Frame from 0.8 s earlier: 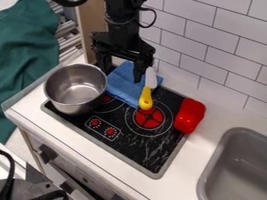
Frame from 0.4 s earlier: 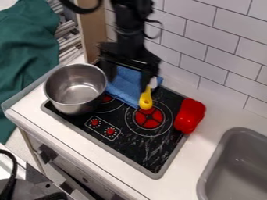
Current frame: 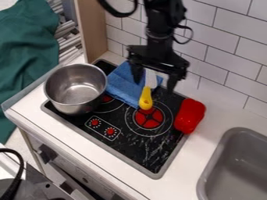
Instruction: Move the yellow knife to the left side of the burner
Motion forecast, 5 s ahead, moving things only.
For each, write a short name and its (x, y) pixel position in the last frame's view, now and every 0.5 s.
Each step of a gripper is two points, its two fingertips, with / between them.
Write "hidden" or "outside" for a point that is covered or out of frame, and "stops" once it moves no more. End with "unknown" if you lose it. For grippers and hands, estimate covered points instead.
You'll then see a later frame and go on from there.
toy knife with yellow handle: (148, 89) (148, 89) (148, 89) (149, 89) (149, 89) (149, 89) (149, 89) (150, 90) (152, 83) (151, 81) (136, 106)
black robot gripper: (137, 83)/(170, 93) (140, 90)/(172, 97) (143, 96)/(174, 102) (139, 96)/(168, 102) (134, 95)/(162, 100) (135, 94)/(160, 99) (137, 98)/(157, 101) (138, 100)/(155, 104) (139, 94)/(156, 98) (137, 93)/(155, 97) (121, 119)/(139, 123)

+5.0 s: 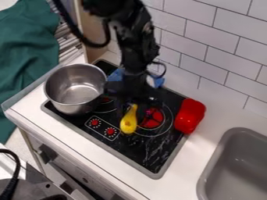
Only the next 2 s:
toy knife with yellow handle: (136, 106) (138, 108) (140, 110) (146, 116) (149, 123)
black robot gripper: (121, 119)/(139, 123) (122, 121)/(141, 125) (124, 124)/(143, 128) (130, 130)/(149, 135) (130, 134)/(150, 140)

